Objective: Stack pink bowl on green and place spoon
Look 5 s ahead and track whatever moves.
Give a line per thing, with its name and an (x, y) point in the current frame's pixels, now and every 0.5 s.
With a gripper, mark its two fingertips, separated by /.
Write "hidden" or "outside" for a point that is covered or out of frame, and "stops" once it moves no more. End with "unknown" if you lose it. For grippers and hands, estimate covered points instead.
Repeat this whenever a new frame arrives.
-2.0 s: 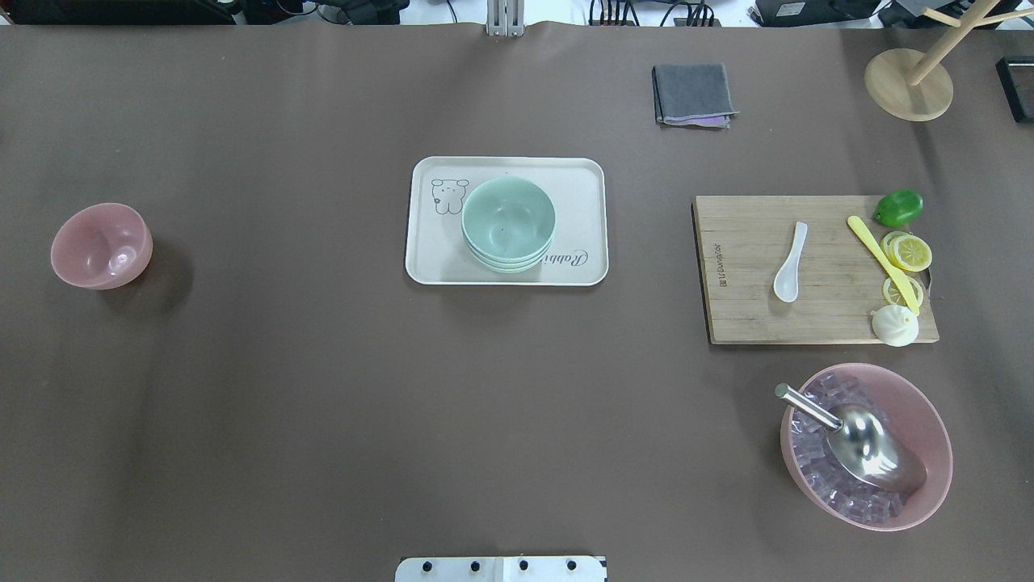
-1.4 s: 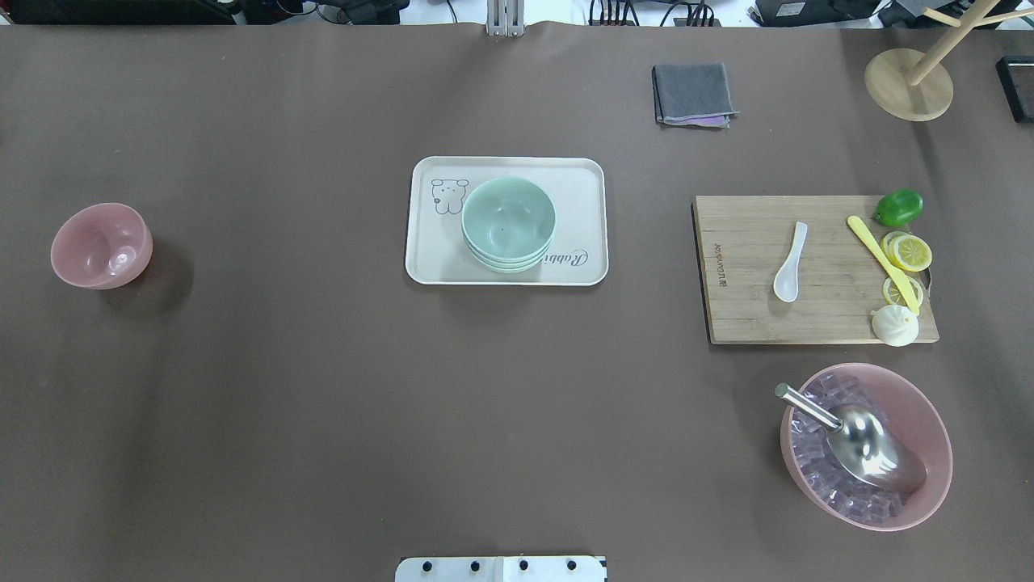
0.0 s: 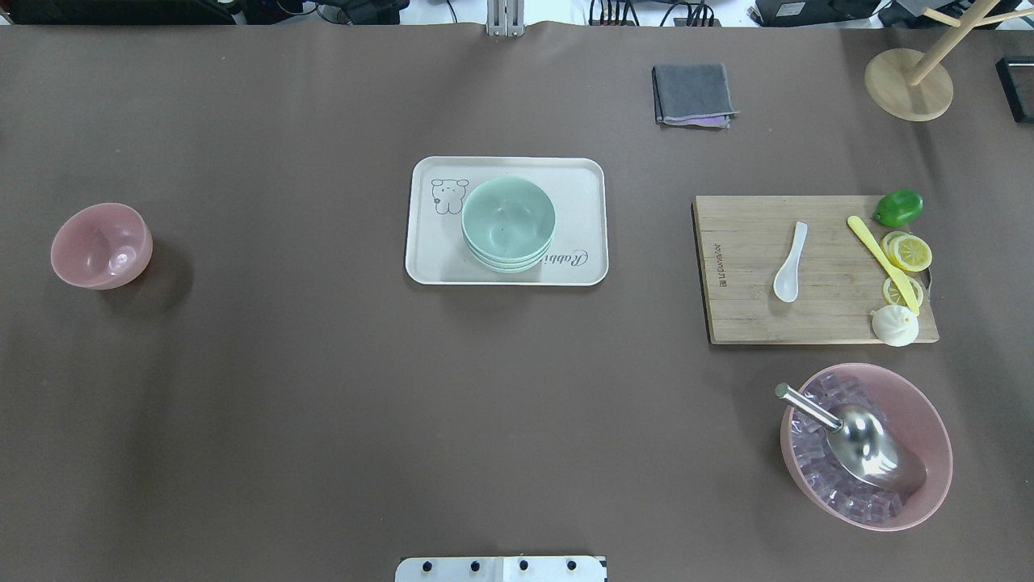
small pink bowl: (102, 246) (102, 246) (102, 246) (102, 246) (102, 246) (109, 246) (148, 234) (253, 186) (343, 186) (432, 186) (486, 187)
robot's left gripper: outside outside outside outside/(34, 252) (22, 256)/(76, 259) (53, 254)/(83, 255) (109, 239)/(112, 239) (273, 175)/(275, 174) (400, 180)/(402, 179) (431, 199)/(434, 198) (436, 208)/(439, 207)
robot's right gripper: outside outside (1004, 227)/outside (969, 233)/(1024, 219) (919, 241)/(974, 227) (905, 242)/(959, 227) (887, 247)/(942, 234) (825, 255)/(881, 251) (792, 242)/(844, 242) (782, 239)/(823, 242) (785, 244)/(810, 246)

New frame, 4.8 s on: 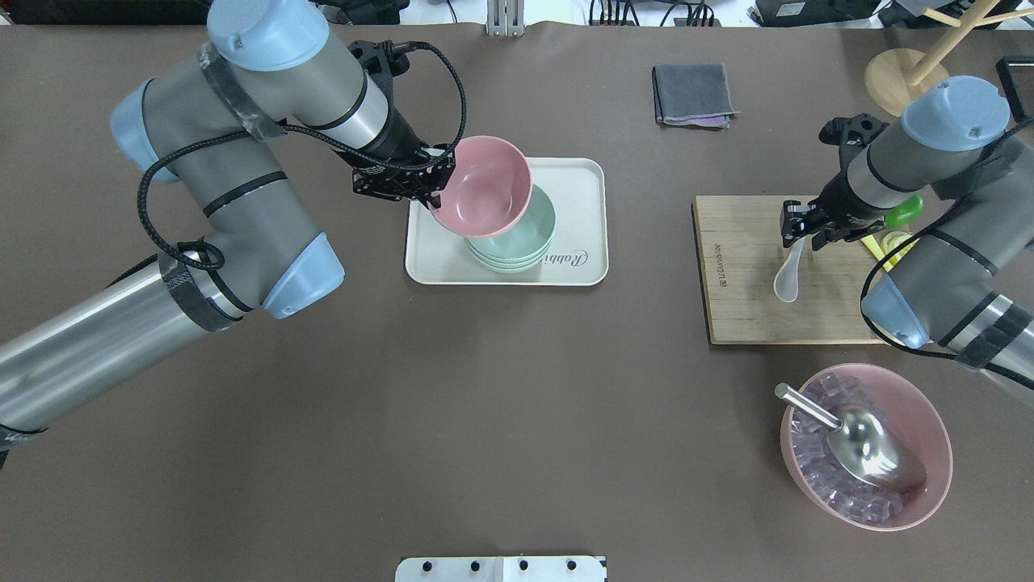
small pink bowl: (480, 186) (493, 188) (507, 190) (513, 195) (511, 203) (509, 211) stops
white ceramic spoon: (790, 267) (793, 269) (795, 272) (772, 261) (722, 235) (671, 210) (572, 195) (520, 200) stops
robot's left gripper: (433, 203)/(436, 202) (442, 211)/(444, 210) (465, 207)/(468, 206) (469, 206)/(472, 206) (457, 205)/(490, 198) (359, 220)/(415, 207) (206, 255)/(255, 237) (188, 253)/(237, 234) (152, 245)/(201, 224) outside/(30, 255) outside
robot's right gripper: (786, 242)/(814, 244) (784, 245)/(806, 247) (785, 246)/(802, 248) (787, 247)/(797, 248) (764, 232)/(774, 233) (673, 182)/(683, 185) (557, 166)/(566, 170) (516, 163)/(534, 173) (600, 149)/(657, 173) (827, 147)/(885, 150) (988, 165)/outside

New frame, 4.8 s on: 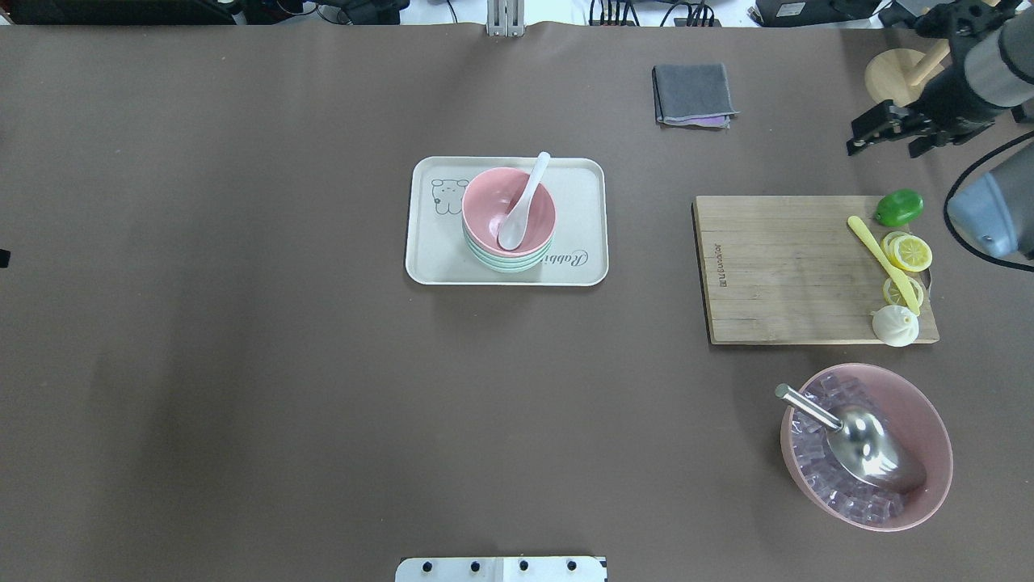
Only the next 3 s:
robot's right gripper: (919, 158)/(977, 155) (1020, 167)/outside (1031, 172)/outside outside stops

